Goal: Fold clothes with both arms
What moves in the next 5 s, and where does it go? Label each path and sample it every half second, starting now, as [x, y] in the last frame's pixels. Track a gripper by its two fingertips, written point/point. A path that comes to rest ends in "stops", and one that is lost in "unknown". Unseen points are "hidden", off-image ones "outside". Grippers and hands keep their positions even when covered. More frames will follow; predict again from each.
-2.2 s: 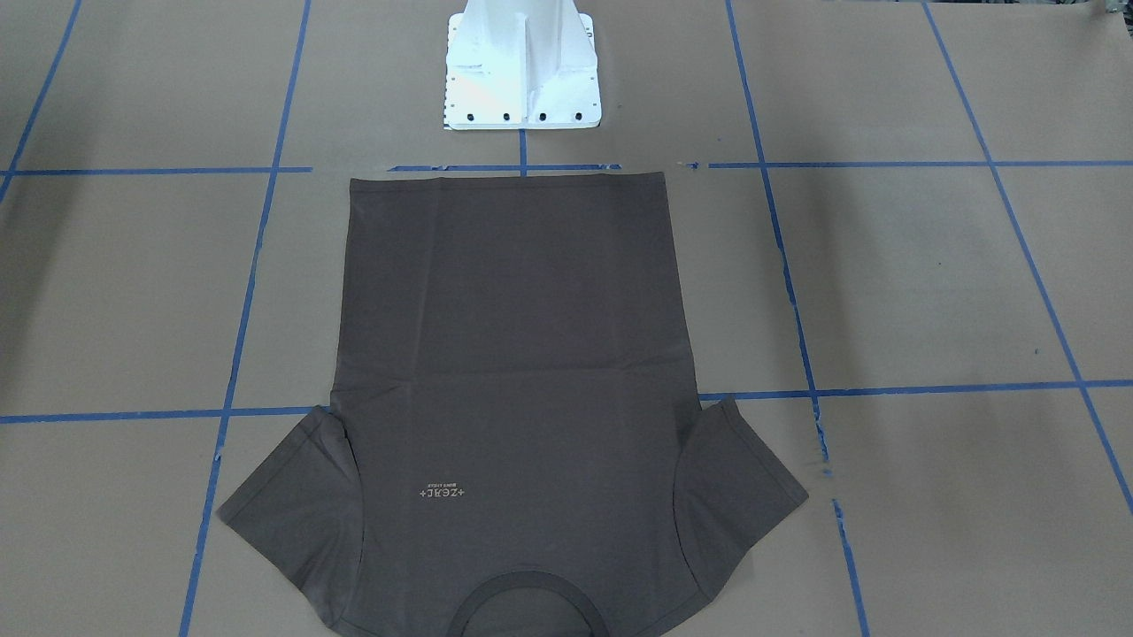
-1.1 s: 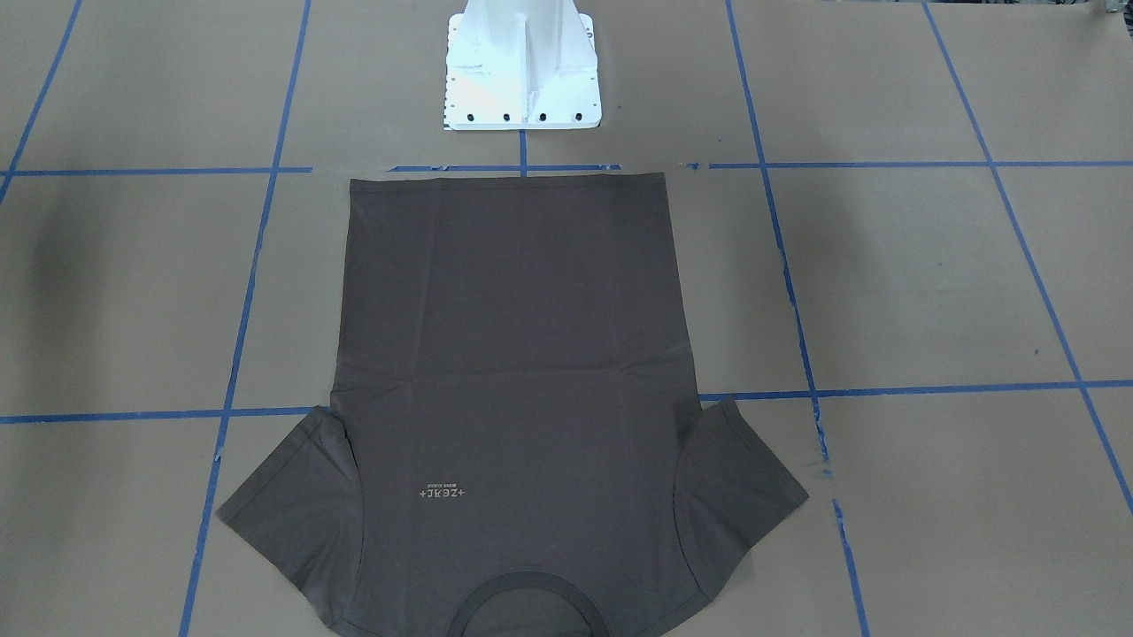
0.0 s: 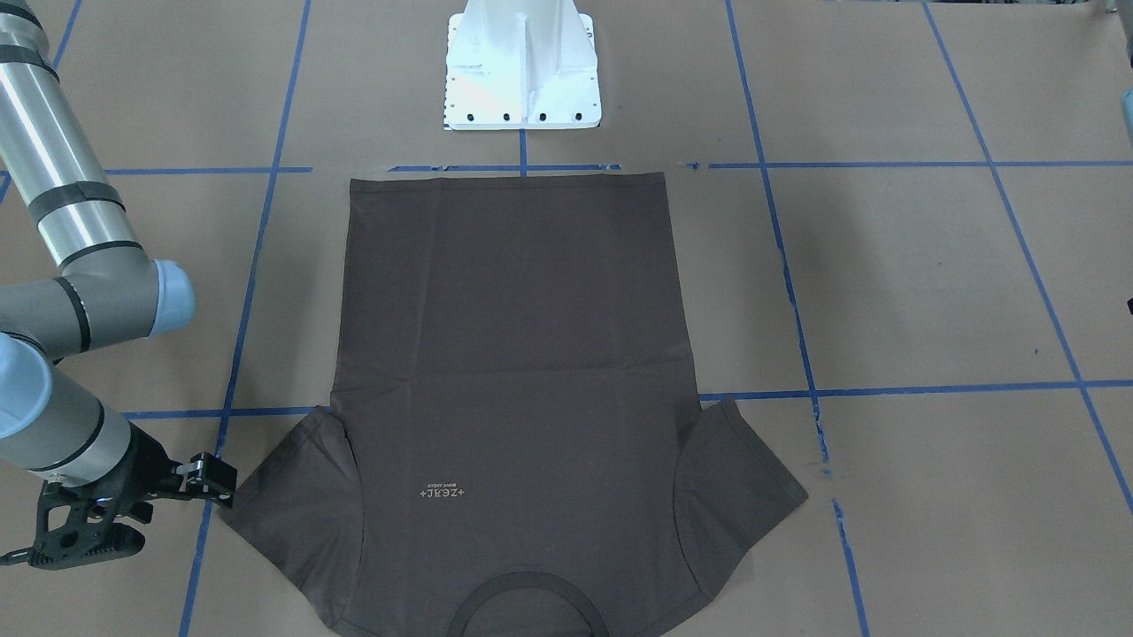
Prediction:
robot's left gripper: outside outside outside outside outside outside outside outside/[1127, 330] [1037, 408]/[956, 392] [866, 444]/[801, 444] [827, 473]/[764, 477]
robot's right gripper: [230, 501]/[156, 515] [256, 497]/[184, 510] [270, 496]/[207, 506] [253, 503]/[238, 505] [270, 510]/[268, 510] [376, 496]/[374, 496] [427, 482]/[423, 483] [459, 466]/[403, 480] [428, 430]/[356, 442] [361, 394]/[286, 397] [349, 390]/[274, 392]

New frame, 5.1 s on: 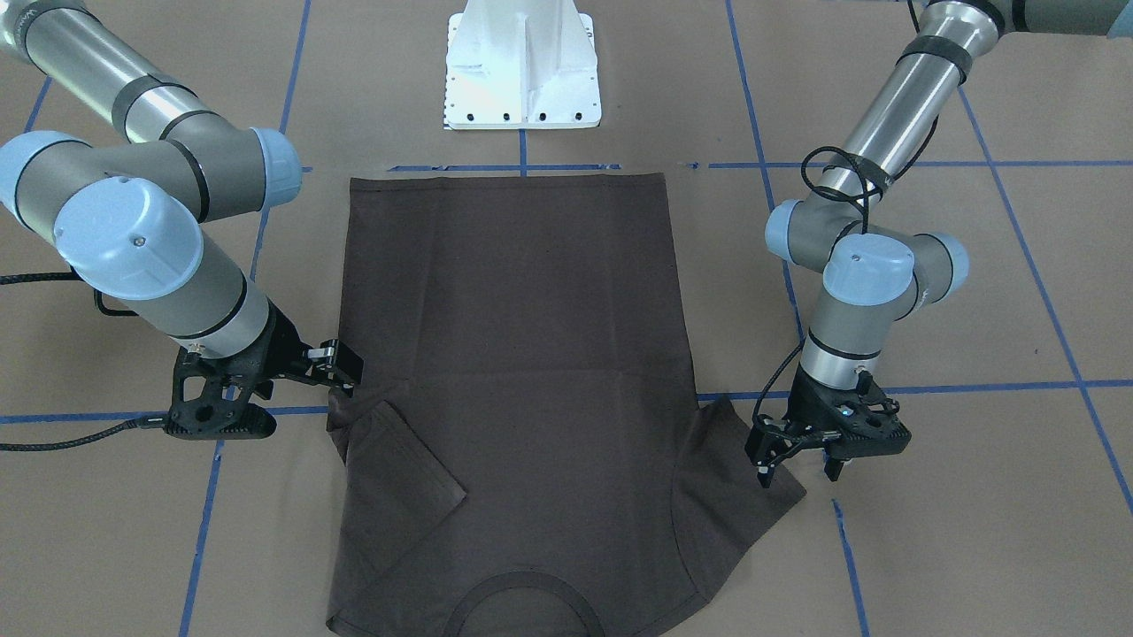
robot's left gripper: [826, 478]/[763, 483] [830, 490]/[768, 496] [820, 490]/[761, 496] [814, 493]/[768, 497] [787, 498]/[783, 499] [753, 488]/[752, 488] [639, 479]/[638, 479] [610, 490]/[609, 490] [598, 491]/[595, 491] [611, 477]/[561, 485] [655, 386]/[587, 392]
robot's right gripper: [349, 390]/[275, 392] [349, 391]/[275, 392] [349, 391]/[275, 393] [348, 391]/[274, 393] [349, 391]/[275, 393] [348, 392]/[274, 393] [350, 391]/[277, 389] [359, 388]/[288, 386] [360, 389]/[289, 386] [357, 385]/[287, 384] [363, 312]/[299, 310]

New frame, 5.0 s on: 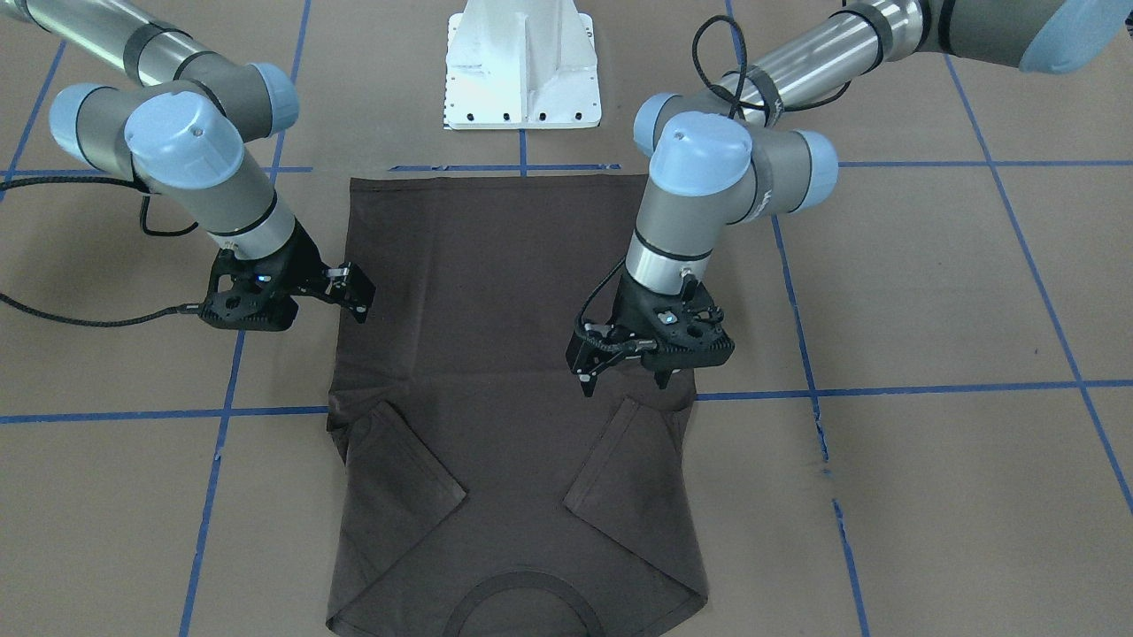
robot's left gripper: [652, 393]/[584, 400] [691, 312]/[620, 312] [694, 301]/[622, 300] [695, 298]/[624, 298] [701, 299]/[629, 299] [703, 300]/[633, 301] [708, 301]/[638, 302] [700, 246]/[640, 250] [671, 156]/[624, 169] [673, 164]/[630, 182] [673, 168]/[634, 185]
robot's right gripper: [362, 319]/[298, 317] [385, 216]/[329, 211] [386, 189]/[333, 181] [383, 185]/[332, 177] [375, 184]/[347, 180] [368, 178]/[361, 177] [367, 176]/[366, 176] [374, 170]/[373, 170] [371, 174]/[371, 174] stops

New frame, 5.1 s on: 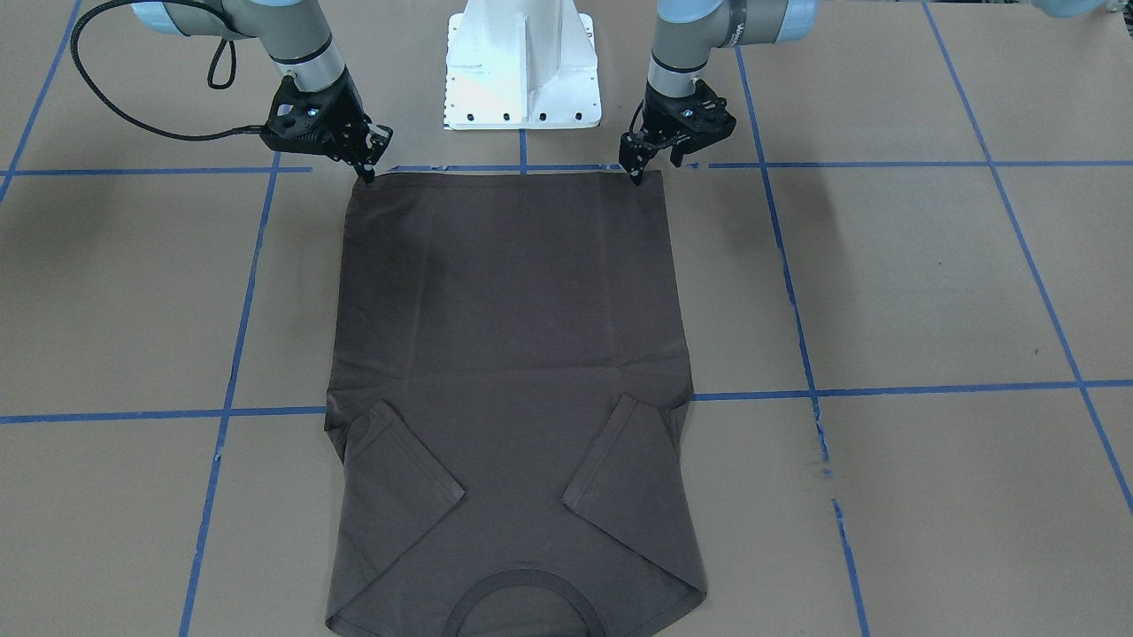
dark brown T-shirt: [513, 414] [513, 414] [513, 414] [515, 398] [524, 332] [528, 302] [532, 315] [537, 349] [542, 382] [542, 389] [542, 395]
robot's left gripper: [672, 169]/[635, 185] [669, 172]/[637, 186] [654, 180]/[650, 182] [648, 166]/[647, 167] [656, 102]/[656, 102] [659, 53]/[658, 53] [671, 100]/[670, 100] [731, 218]/[730, 218] [748, 360]/[747, 361] [752, 417]/[751, 417] [755, 431]/[754, 431]
robot's right gripper: [369, 179]/[369, 179] [369, 179]/[368, 179] [369, 178]/[368, 178] [370, 165]/[370, 165] [365, 103]/[364, 103] [370, 72]/[369, 72] [358, 138]/[357, 138] [336, 264]/[335, 264] [346, 408]/[345, 407] [352, 477]/[352, 477] [349, 486]/[348, 486]

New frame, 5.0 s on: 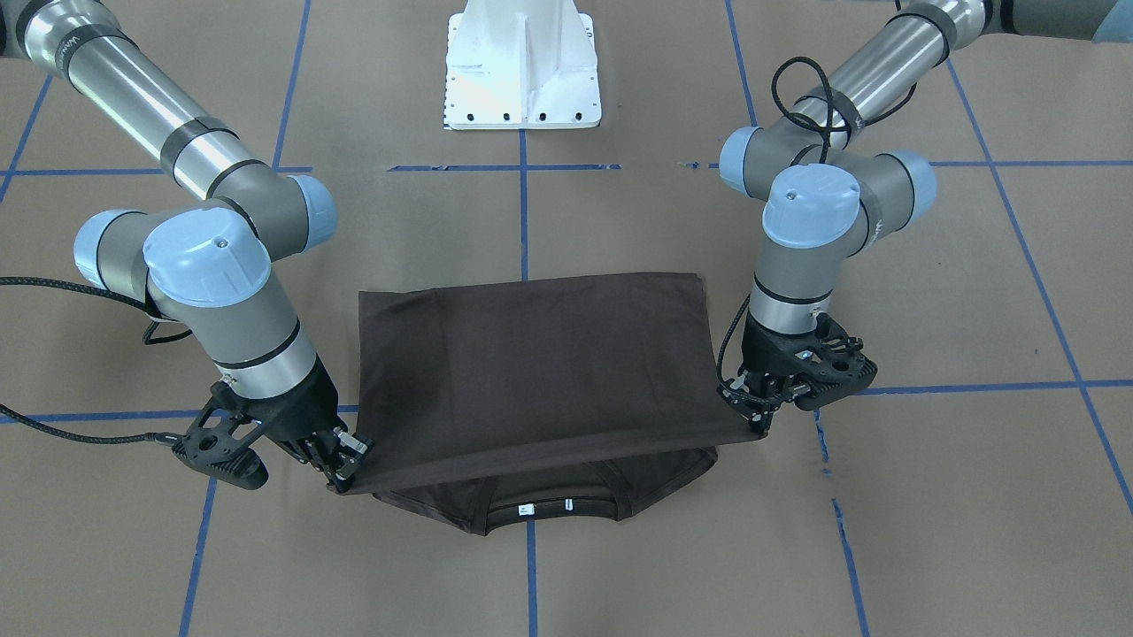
dark brown T-shirt: [542, 395] [543, 398] [544, 400] [544, 400] [544, 400] [544, 400] [533, 390] [484, 338] [434, 287] [422, 268] [410, 248]
robot's left gripper: [756, 431]/[755, 431] [748, 433]/[746, 434] [767, 421]/[721, 438] [758, 386]/[695, 408] [754, 372]/[690, 394] [757, 372]/[694, 394] [760, 373]/[697, 395] [759, 373]/[696, 395] [757, 371]/[694, 393] [744, 357]/[682, 378] [653, 256]/[603, 275]
robot's right gripper: [348, 486]/[347, 486] [360, 489]/[359, 489] [375, 480]/[335, 467] [372, 358]/[317, 349] [386, 299]/[332, 294] [388, 305]/[342, 301] [373, 309]/[365, 309] [362, 281]/[361, 281] [327, 149]/[326, 149] [338, 76]/[322, 78] [365, 106]/[316, 115]

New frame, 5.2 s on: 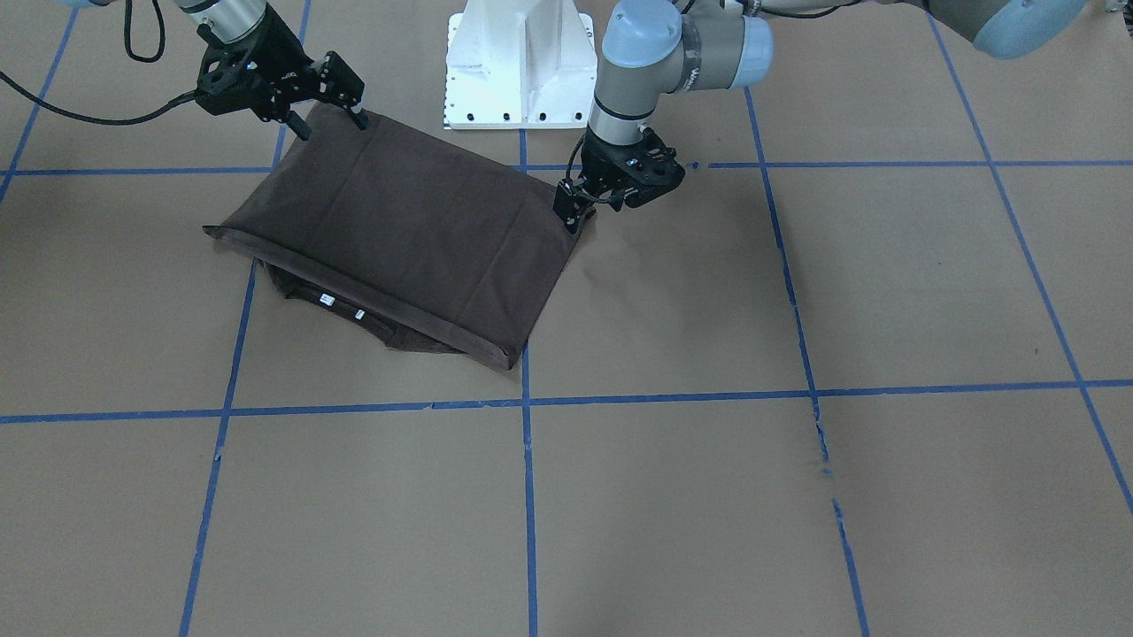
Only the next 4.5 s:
robot's left gripper: [615, 215]/[572, 235] [594, 193]/[558, 212] [585, 201]/[568, 210] [581, 212]/[580, 212] [619, 258]/[619, 258] [631, 259]/[610, 269] [605, 208]/[561, 231] [597, 208]/[555, 232] [585, 220]/[568, 230] [580, 225]/[579, 226]

